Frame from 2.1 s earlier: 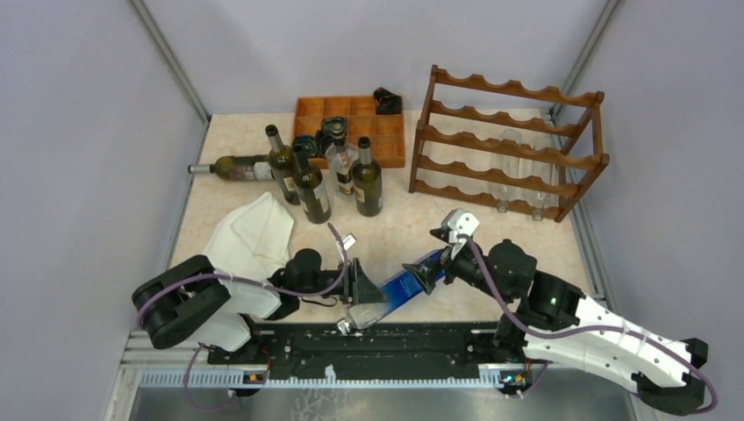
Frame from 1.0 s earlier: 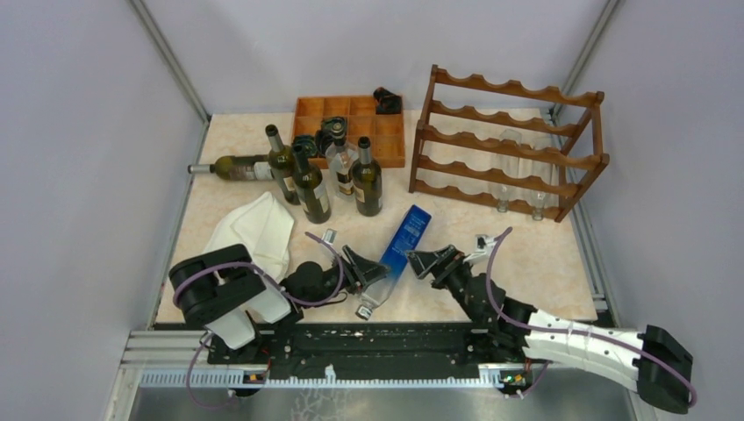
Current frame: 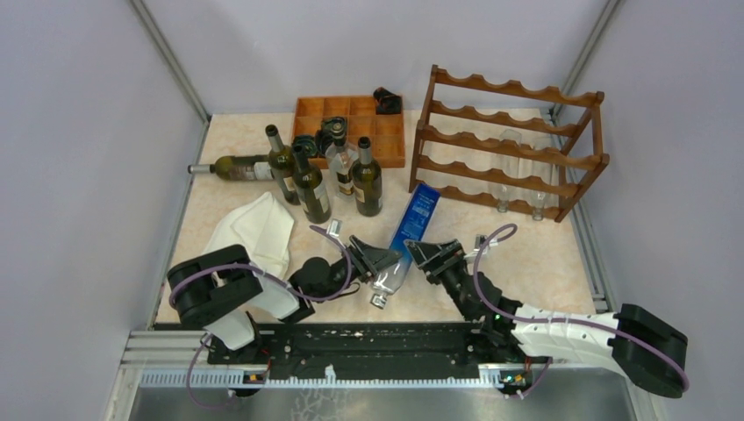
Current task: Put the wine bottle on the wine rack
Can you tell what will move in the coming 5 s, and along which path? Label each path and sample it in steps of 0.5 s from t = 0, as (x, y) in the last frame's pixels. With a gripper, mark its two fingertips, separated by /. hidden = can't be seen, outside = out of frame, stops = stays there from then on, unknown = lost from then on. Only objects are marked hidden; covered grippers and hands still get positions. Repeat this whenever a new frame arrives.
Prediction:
blue square glass bottle: (408, 242) (407, 234) (408, 232) (410, 236) (412, 238) (424, 246) (430, 259) (452, 260) (469, 260) (468, 255) (467, 250)
robot's left gripper: (398, 258)/(402, 252) (399, 252)/(402, 245) (400, 250)/(401, 243) (402, 255)/(404, 248) (403, 258)/(404, 251) (407, 284)/(409, 282) (407, 283)/(412, 280) (400, 280)/(405, 285) (387, 273)/(393, 292) (377, 279)/(384, 301) (375, 279)/(383, 302)
robot's right gripper: (406, 240)/(415, 250) (407, 232)/(414, 242) (416, 226)/(423, 235) (406, 231)/(415, 237) (412, 229)/(419, 233) (427, 233)/(437, 238) (425, 246)/(439, 252) (450, 246)/(466, 254) (475, 243)/(493, 253) (466, 239)/(485, 247) (460, 235)/(481, 240)

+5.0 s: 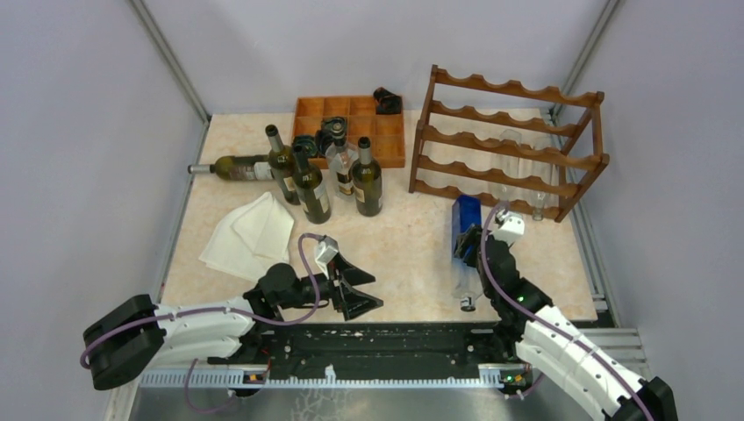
blue square glass bottle: (467, 250) (468, 244) (469, 238) (470, 233) (470, 229) (470, 226) (470, 214) (469, 200) (468, 194) (468, 190) (471, 179)
robot's right gripper: (461, 234)/(481, 240) (464, 227)/(484, 233) (465, 222)/(484, 227) (466, 217)/(486, 223) (465, 215)/(484, 221) (463, 208)/(483, 213) (464, 202)/(485, 207) (462, 188)/(482, 192) (463, 183)/(484, 186) (463, 176)/(487, 181) (465, 170)/(494, 176)

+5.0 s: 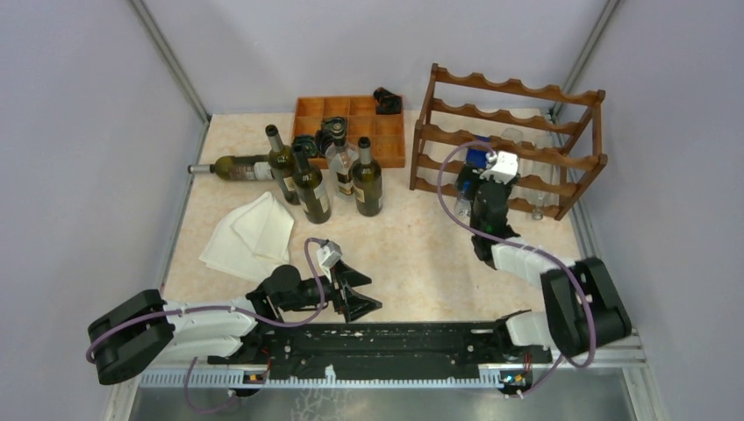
robot's right gripper: (466, 167)/(495, 174) (464, 178)/(494, 185) (452, 195)/(484, 203) (453, 192)/(481, 199) (460, 193)/(479, 201) (465, 197)/(481, 207) (468, 198)/(480, 209) (469, 197)/(479, 208) (470, 195)/(480, 207) stops

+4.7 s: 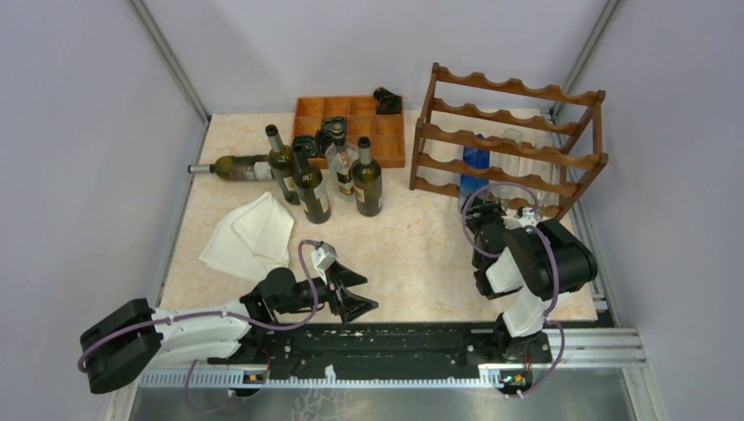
robot's right gripper: (472, 193)/(482, 205) (474, 191)/(484, 204) (474, 191)/(485, 204) (476, 190)/(488, 202) (467, 193)/(484, 201) (457, 189)/(477, 195) (460, 195)/(480, 201) (462, 193)/(486, 202) (461, 199)/(485, 207) stops

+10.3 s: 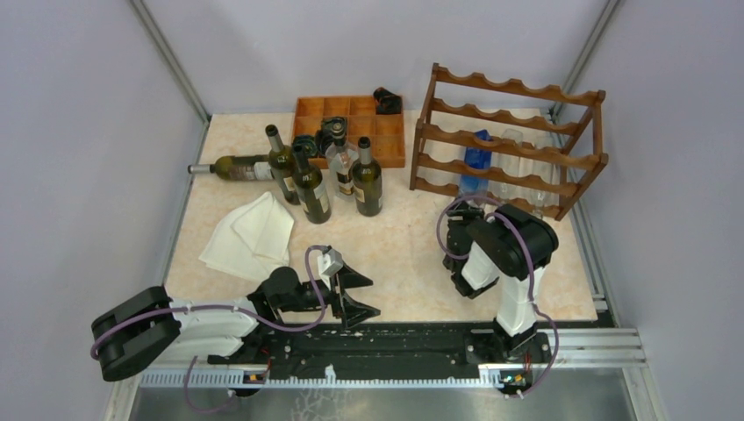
blue square glass bottle: (475, 170) (463, 164) (460, 162) (465, 169) stops
robot's left gripper: (373, 283)/(380, 311) (373, 284)/(380, 311) (374, 284)/(381, 312) (373, 285)/(379, 313) (374, 279)/(380, 305) (393, 262)/(405, 283) (418, 236)/(437, 258) (434, 190)/(457, 207) (434, 190)/(461, 203) (418, 180)/(442, 200) (398, 204)/(419, 225)
robot's right gripper: (461, 196)/(468, 210) (453, 186)/(467, 197) (448, 188)/(466, 197) (449, 196)/(471, 207) (442, 193)/(474, 204) (442, 212)/(474, 215) (479, 187)/(507, 197) (480, 189)/(506, 199) (482, 182)/(501, 192) (491, 130)/(501, 151) (498, 132)/(498, 162)

